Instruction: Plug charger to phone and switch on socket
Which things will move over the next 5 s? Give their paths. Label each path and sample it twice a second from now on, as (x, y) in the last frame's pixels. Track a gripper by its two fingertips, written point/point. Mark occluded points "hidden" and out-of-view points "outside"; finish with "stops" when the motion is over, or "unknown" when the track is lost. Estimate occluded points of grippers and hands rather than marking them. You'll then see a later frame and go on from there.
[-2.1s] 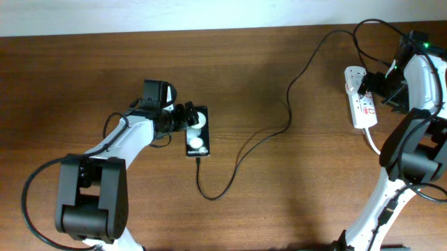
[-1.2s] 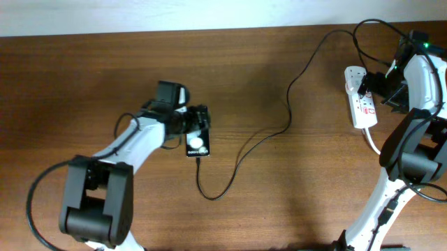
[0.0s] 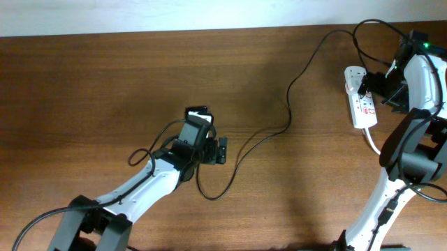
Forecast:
robot's left gripper: (195, 141)/(225, 144) (192, 145)/(222, 148) (176, 154)/(207, 158) (158, 164)/(189, 165) (154, 171)/(184, 172) (140, 164)/(174, 167) (122, 158)/(159, 159) stops

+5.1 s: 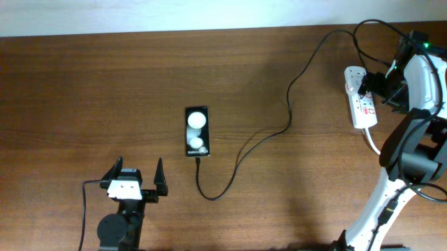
robot's right gripper: (362, 97)/(392, 110) (362, 97)/(392, 110) (375, 80)/(408, 95) (396, 60)/(434, 78) (411, 52)/outside (436, 47)/outside (440, 48)/outside (430, 48)/outside (427, 48)/outside (408, 48)/outside (345, 53)/(388, 61)

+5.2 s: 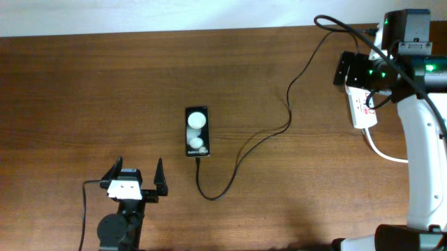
robot's right gripper: (338, 71)/(378, 79) (339, 110)/(380, 118) (345, 126)/(388, 135) (341, 149)/(383, 154) (322, 156)/(359, 160) (308, 158)/(342, 159) (306, 171)/(340, 172) (306, 173)/(339, 173) (325, 128)/(364, 126) (317, 145)/(353, 144) (316, 151)/(352, 150)

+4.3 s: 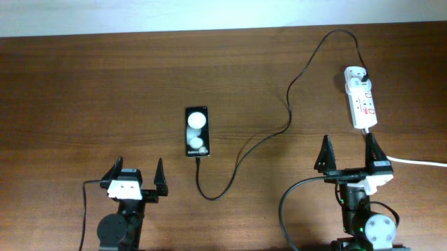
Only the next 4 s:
robot's right gripper: (327, 136)/(367, 134) (316, 151)/(352, 150) stops

